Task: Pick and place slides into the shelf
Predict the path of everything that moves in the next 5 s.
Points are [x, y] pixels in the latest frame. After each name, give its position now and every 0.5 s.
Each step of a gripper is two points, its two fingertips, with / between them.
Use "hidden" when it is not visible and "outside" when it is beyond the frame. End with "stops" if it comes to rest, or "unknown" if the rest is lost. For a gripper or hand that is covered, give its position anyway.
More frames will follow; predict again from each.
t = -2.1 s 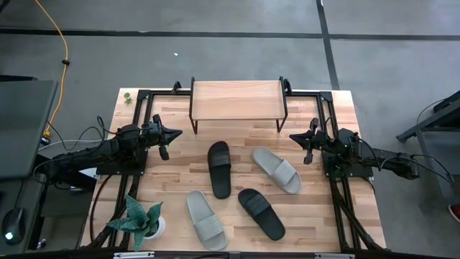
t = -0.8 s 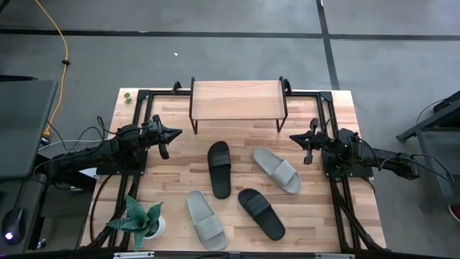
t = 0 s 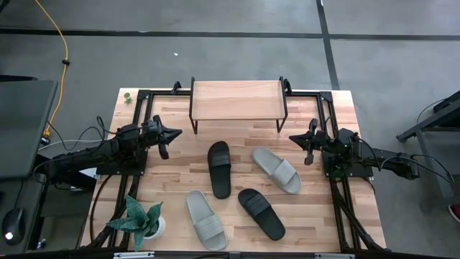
robot's left gripper: [182, 133]/[182, 133] [183, 148]/[183, 148] [184, 155]/[184, 155] [186, 151]/[186, 151] [185, 144]/[185, 144] [178, 135]/[178, 135] [181, 127]/[181, 127] [182, 117]/[182, 117] [179, 114]/[179, 114] [179, 121]/[179, 122] [178, 123]/[177, 123]
robot's right gripper: [289, 137]/[289, 137] [290, 144]/[290, 144] [289, 148]/[289, 148] [288, 146]/[288, 146] [288, 149]/[288, 149] [293, 143]/[293, 143] [308, 129]/[308, 129] [307, 118]/[307, 118] [298, 108]/[298, 108] [291, 108]/[291, 108] [275, 128]/[275, 128]

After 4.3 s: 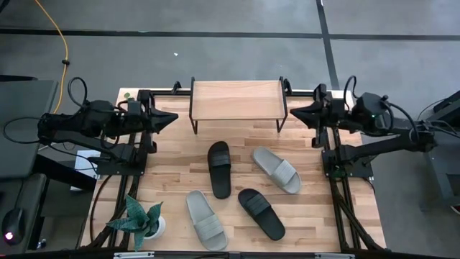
robot's right gripper: [289, 110]/[289, 110] [283, 117]/[283, 117] [265, 148]/[265, 148] [268, 162]/[268, 162] [266, 177]/[266, 177] [265, 190]/[265, 190] [266, 200]/[266, 200] [271, 206]/[271, 206] [268, 213]/[268, 213] [267, 215]/[267, 214] [267, 217]/[266, 209]

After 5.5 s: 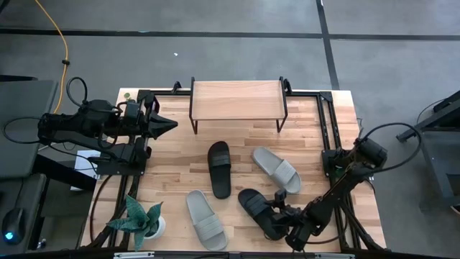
black slide sandal: [262, 214] [262, 214] [262, 214] [261, 214] [261, 213] [259, 208] [257, 195] [257, 175] [259, 154] [263, 135] [267, 117]
robot's left gripper: [178, 124]/[178, 124] [179, 125]/[179, 125] [179, 123]/[179, 123] [179, 124]/[179, 124] [179, 124]/[179, 124] [179, 124]/[179, 124] [179, 123]/[179, 123] [180, 121]/[180, 121] [182, 125]/[182, 125] [190, 129]/[190, 129] [199, 135]/[199, 135]
robot's right gripper: [263, 211]/[263, 203] [262, 209]/[261, 201] [259, 208]/[258, 200] [258, 205]/[258, 202] [258, 203]/[258, 203] [255, 197]/[255, 197] [254, 184]/[254, 184] [255, 165]/[255, 165] [260, 141]/[260, 141] [264, 123]/[264, 123] [270, 104]/[270, 104]

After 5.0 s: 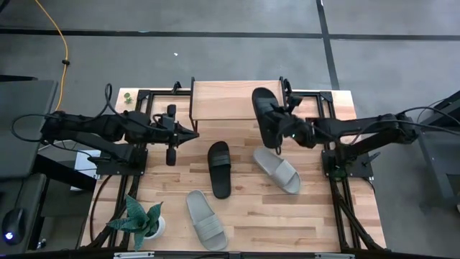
black slide sandal: [267, 117] [267, 109] [268, 105] [269, 101] [269, 99] [270, 99] [270, 99] [271, 100] stops
robot's left gripper: [199, 135]/[199, 135] [201, 141]/[201, 141] [205, 142]/[205, 142] stops
robot's right gripper: [270, 104]/[270, 104] [270, 95]/[270, 95] [271, 91]/[271, 91] [273, 87]/[273, 87] [270, 85]/[270, 85] [270, 85]/[270, 85] [272, 86]/[272, 86] [273, 88]/[273, 88] stops

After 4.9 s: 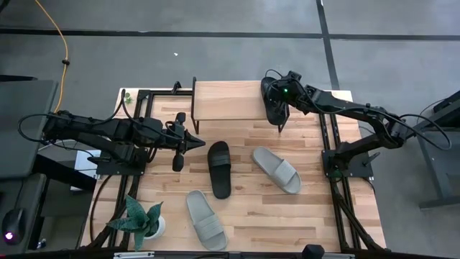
robot's right gripper: [276, 90]/[276, 90] [275, 92]/[276, 89] [273, 95]/[276, 89] [273, 96]/[275, 90] [273, 97]/[276, 91] [274, 101]/[277, 94] [274, 102]/[278, 92] [274, 102]/[278, 92] [271, 107]/[275, 96] [263, 123]/[266, 111] [254, 138]/[256, 125]

